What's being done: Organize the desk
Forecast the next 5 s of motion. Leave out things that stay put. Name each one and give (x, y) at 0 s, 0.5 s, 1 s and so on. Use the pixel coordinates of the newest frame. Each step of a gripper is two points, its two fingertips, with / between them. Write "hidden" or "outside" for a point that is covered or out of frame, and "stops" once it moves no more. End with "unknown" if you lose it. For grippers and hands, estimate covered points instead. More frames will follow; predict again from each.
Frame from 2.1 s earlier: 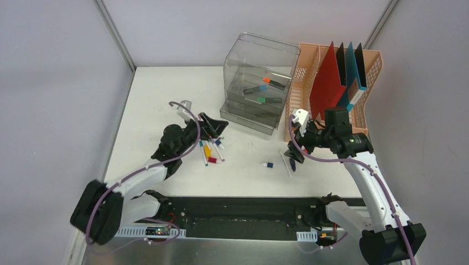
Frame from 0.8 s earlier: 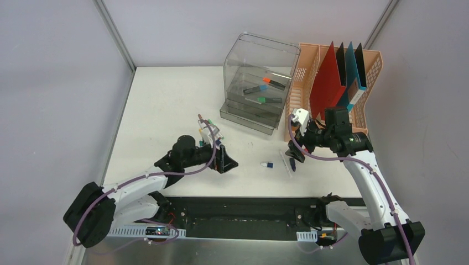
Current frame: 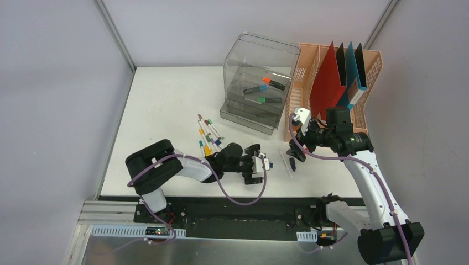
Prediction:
small blue bottle with white cap: (267, 165) hidden hidden hidden hidden hidden (235, 108) (238, 108) (242, 110) stops
robot's left gripper: (264, 156)/(265, 177) (273, 160)/(273, 171) (273, 164)/(273, 168) (266, 163)/(266, 166) (254, 145)/(256, 146) (241, 124)/(245, 124) (235, 103)/(238, 101) (233, 102)/(239, 98) (228, 104)/(241, 97) (230, 128)/(242, 131) (225, 145)/(235, 151)
robot's right gripper: (287, 152)/(297, 132) (287, 151)/(297, 132) (287, 151)/(297, 132) (288, 151)/(298, 132) (288, 151)/(297, 132) (288, 151)/(297, 132) (288, 151)/(297, 132) (288, 151)/(298, 132) (288, 151)/(298, 132) (291, 158)/(302, 140) (293, 162)/(300, 152)

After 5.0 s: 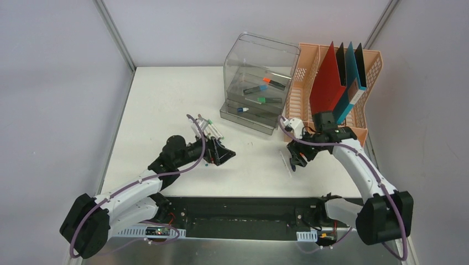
small dark navy bottle: (292, 164) (292, 164) hidden hidden (282, 159) (279, 164) stops
robot's left gripper: (225, 146)/(235, 152) (222, 150)/(232, 155) (222, 152)/(231, 156) (226, 153)/(233, 159) (249, 161)/(255, 174) (273, 168)/(277, 193) (274, 159)/(281, 183) (276, 162)/(280, 179) (277, 162)/(280, 174) (277, 161)/(280, 169) (278, 161)/(280, 166)
robot's right gripper: (292, 162)/(299, 152) (291, 165)/(298, 157) (292, 165)/(296, 161) (291, 165)/(293, 163) (282, 163)/(283, 161) (278, 167)/(279, 165) stops

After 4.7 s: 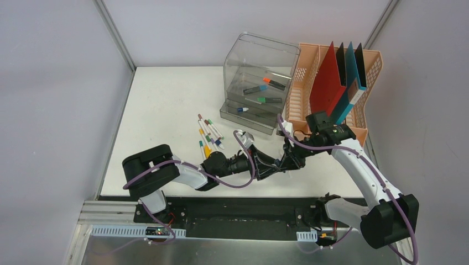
small dark navy bottle: (280, 165) (280, 165) hidden hidden hidden hidden hidden (249, 117) stops
robot's left gripper: (277, 160)/(280, 167) (279, 164)/(279, 164) (279, 161)/(281, 165) (252, 147)/(260, 161) (220, 149)/(234, 160) (217, 155)/(231, 165) (216, 157)/(230, 167) stops
robot's right gripper: (279, 169)/(279, 166) (280, 170)/(280, 168) (279, 170)/(280, 168) (280, 159)/(281, 157) (268, 120)/(269, 118) (263, 121)/(272, 105) (270, 144)/(276, 126) (276, 156)/(279, 136) (300, 171)/(297, 149) (310, 164)/(303, 150) (306, 156)/(303, 150)

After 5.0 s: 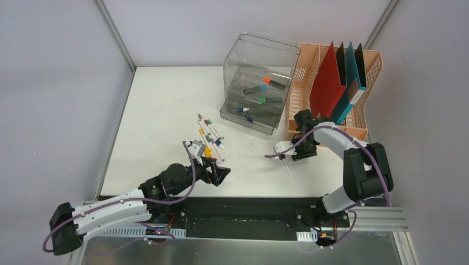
small orange bottle: hidden hidden hidden hidden hidden (274, 133) hidden hidden (267, 123) stops
robot's left gripper: (215, 160)/(230, 168) (215, 161)/(229, 169) (215, 160)/(229, 169) (214, 161)/(229, 170) (215, 161)/(229, 170) (215, 161)/(229, 170) (215, 161)/(229, 169) (214, 161)/(229, 169) (214, 161)/(229, 169) (217, 161)/(232, 169) (221, 149)/(235, 156)
robot's right gripper: (306, 156)/(303, 150) (303, 154)/(300, 145) (303, 155)/(301, 148) (303, 154)/(302, 151) (299, 156)/(299, 152) (284, 144)/(285, 140) (272, 130)/(273, 126) (272, 120)/(274, 114) (269, 128)/(275, 114) (280, 142)/(290, 121) (284, 145)/(293, 125)

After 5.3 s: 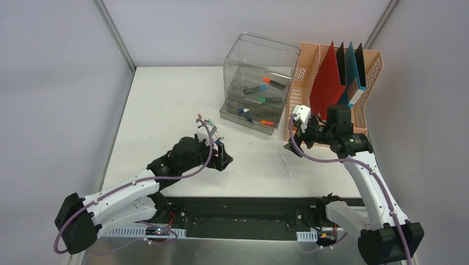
small red bottle with white cap: hidden hidden hidden hidden hidden hidden hidden (240, 139) (250, 118) (247, 107) hidden
robot's left gripper: (218, 151)/(232, 158) (214, 153)/(227, 164) (211, 153)/(218, 165) (214, 153)/(218, 161) (215, 156)/(217, 160) (217, 157)/(218, 159) (223, 151)/(225, 153) (240, 138)/(241, 140) (251, 115)/(252, 116) (247, 106)/(249, 105) (241, 108)/(248, 102)

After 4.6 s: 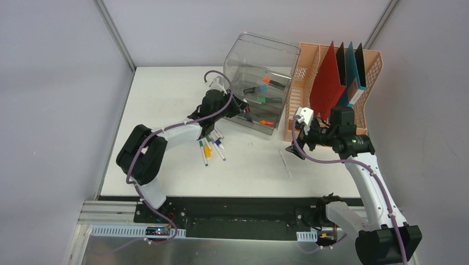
small red bottle with white cap: (247, 106) hidden (237, 116) stops
robot's left gripper: (246, 105)/(248, 104) (241, 108)/(248, 102) (231, 110)/(241, 106) (229, 121)/(240, 125) (225, 130)/(236, 134) (222, 137)/(234, 138) (217, 137)/(230, 133) (214, 143)/(223, 139) (218, 143)/(223, 141) (218, 145)/(224, 143) (221, 146)/(224, 145)

